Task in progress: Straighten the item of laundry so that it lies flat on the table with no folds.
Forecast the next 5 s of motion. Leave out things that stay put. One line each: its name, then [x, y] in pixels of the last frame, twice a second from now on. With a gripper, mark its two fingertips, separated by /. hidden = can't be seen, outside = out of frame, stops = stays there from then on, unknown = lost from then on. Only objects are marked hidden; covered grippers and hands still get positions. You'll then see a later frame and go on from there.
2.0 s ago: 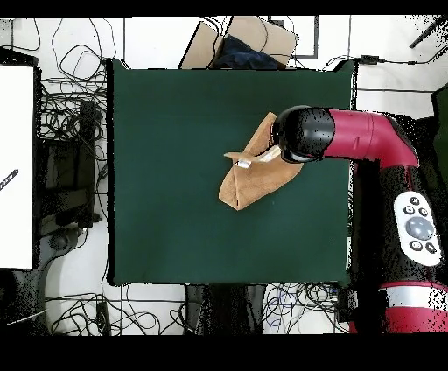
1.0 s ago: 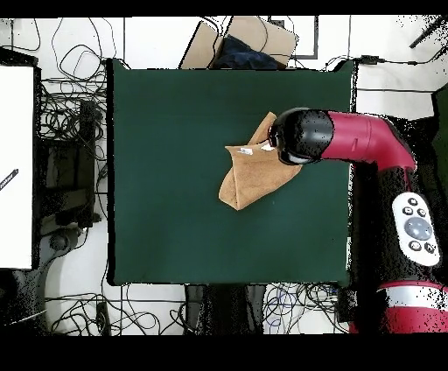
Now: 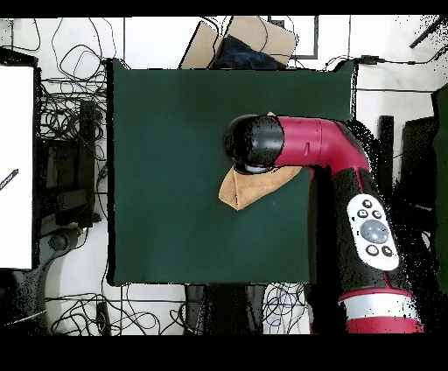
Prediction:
gripper: [239, 146]/[255, 144] [232, 151]/[246, 149] [224, 154]/[237, 152] [220, 152]/[233, 150] [220, 144]/[235, 143] [222, 135]/[235, 134] stops

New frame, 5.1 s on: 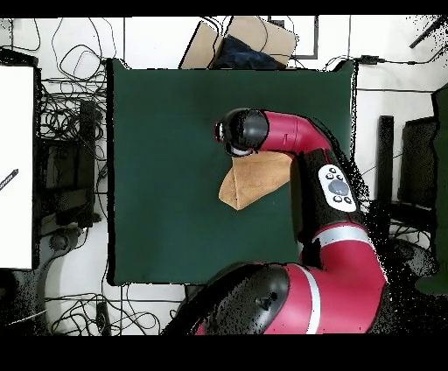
gripper: [222, 132]/[235, 131] [224, 130]/[237, 130] [226, 128]/[239, 128] [226, 137]/[239, 136] [223, 146]/[236, 145] [221, 150]/[235, 149] [222, 149]/[235, 149] [220, 152]/[233, 151] [223, 151]/[230, 150] [227, 144]/[227, 144] [227, 144]/[227, 144]

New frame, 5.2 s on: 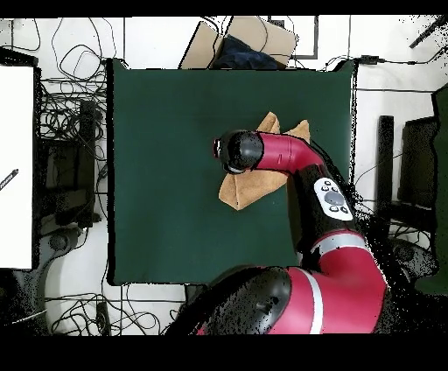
gripper: [227, 146]/[227, 146] [227, 148]/[227, 148] [230, 153]/[230, 153] [245, 171]/[245, 171] [256, 185]/[256, 185] [253, 192]/[253, 192] [236, 188]/[251, 188] [225, 181]/[239, 180] [218, 169]/[231, 168] [222, 157]/[235, 157] [227, 143]/[241, 143]

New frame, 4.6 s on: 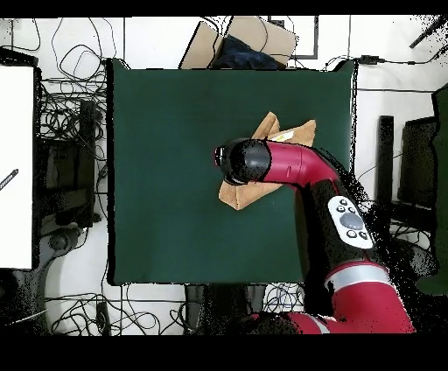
gripper: [223, 154]/[237, 154] [228, 143]/[241, 143] [227, 144]/[240, 144] [226, 144]/[239, 144] [228, 140]/[241, 140] [230, 138]/[243, 138] [228, 139]/[241, 139] [218, 143]/[231, 143] [211, 147]/[224, 146] [217, 134]/[230, 133] [224, 119]/[238, 119]

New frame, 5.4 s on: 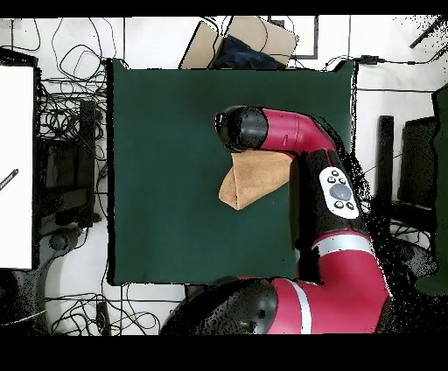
gripper: [224, 121]/[238, 120] [221, 128]/[234, 127] [219, 132]/[232, 132] [219, 132]/[232, 132] [227, 131]/[241, 131] [230, 131]/[243, 131] [224, 134]/[237, 133] [218, 141]/[231, 141] [216, 149]/[229, 148] [224, 146]/[237, 146] [233, 140]/[246, 140]

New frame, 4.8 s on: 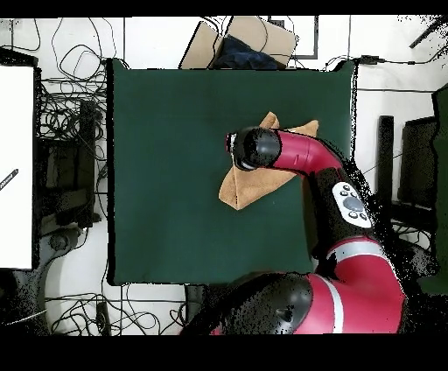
gripper: [231, 141]/[244, 141] [228, 144]/[241, 144] [222, 149]/[234, 149] [220, 143]/[233, 143] [222, 134]/[235, 134] [223, 139]/[235, 139] [223, 139]/[235, 139] [230, 139]/[234, 139] [232, 139]/[232, 139] [230, 149]/[230, 149] [227, 159]/[228, 159]

